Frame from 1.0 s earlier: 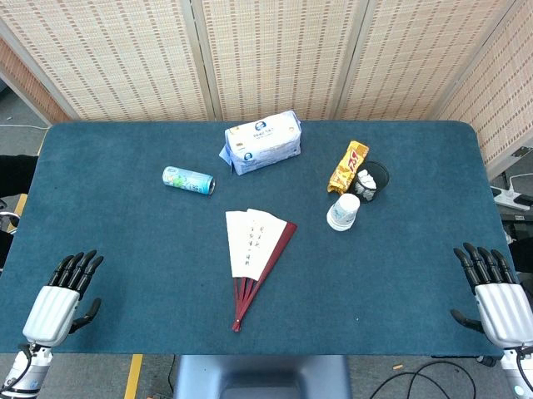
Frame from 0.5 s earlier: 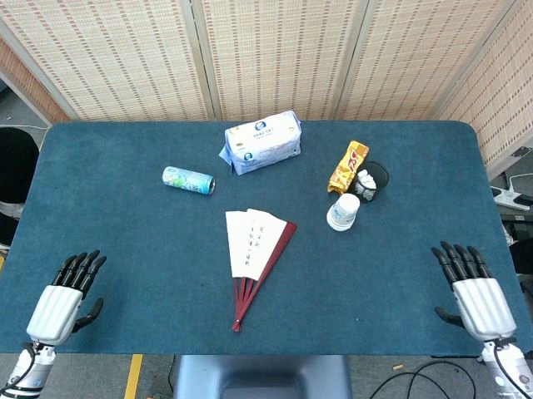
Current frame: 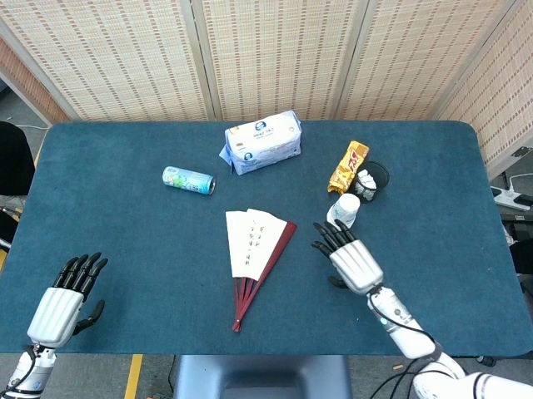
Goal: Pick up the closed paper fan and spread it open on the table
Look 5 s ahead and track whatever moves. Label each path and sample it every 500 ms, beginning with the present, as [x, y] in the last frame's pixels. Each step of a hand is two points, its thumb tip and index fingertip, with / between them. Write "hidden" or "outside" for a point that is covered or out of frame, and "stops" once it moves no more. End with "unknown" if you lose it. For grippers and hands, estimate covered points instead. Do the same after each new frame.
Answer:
white paper fan with red ribs: [255, 254] [255, 254] [253, 252] [252, 250] [239, 248] [213, 248] [192, 245] [178, 243] [166, 244] [159, 247] [158, 245]
left robot hand: [102, 301]/[107, 259] [97, 303]/[101, 259] [93, 298]/[95, 256] [93, 294]/[95, 253] [102, 290]/[106, 258] [121, 285]/[127, 258] [140, 279]/[143, 240] [157, 266]/[152, 231] [167, 257]/[156, 229] [171, 255]/[161, 229] [173, 255]/[170, 228]
right robot hand: [329, 278]/[312, 244] [277, 272]/[262, 248] [265, 270]/[253, 251] [262, 264]/[251, 244] [252, 250]/[242, 231] [233, 236]/[227, 218] [216, 232]/[212, 213] [204, 231]/[202, 212] [193, 233]/[192, 215] [187, 236]/[185, 220] [186, 237]/[184, 220]

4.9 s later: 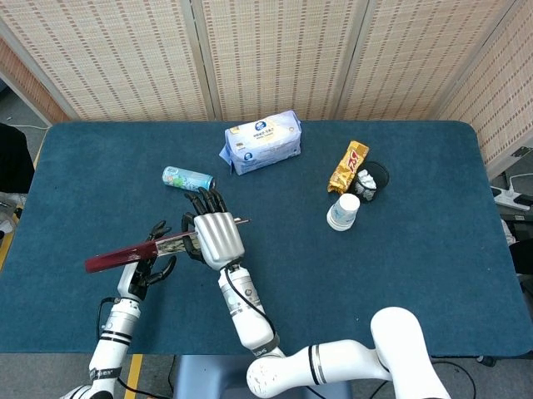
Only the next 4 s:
white paper fan with red ribs: [158, 247] [159, 239] [169, 232] [182, 224] [192, 221] [203, 223] [230, 243] [251, 255] [257, 262]
left robot hand: [174, 256]/[171, 229] [169, 251]/[165, 227] [155, 243]/[148, 224] [131, 227]/[125, 203] [117, 222]/[109, 194] [115, 227]/[105, 196] [131, 252]/[125, 218] [133, 263]/[127, 228] [126, 265]/[119, 229]
right robot hand: [186, 237]/[184, 220] [186, 237]/[185, 220] [194, 229]/[193, 213] [214, 224]/[212, 208] [232, 235]/[224, 217] [248, 253]/[234, 231] [266, 275]/[248, 250] [288, 294]/[268, 266] [305, 306]/[283, 279]

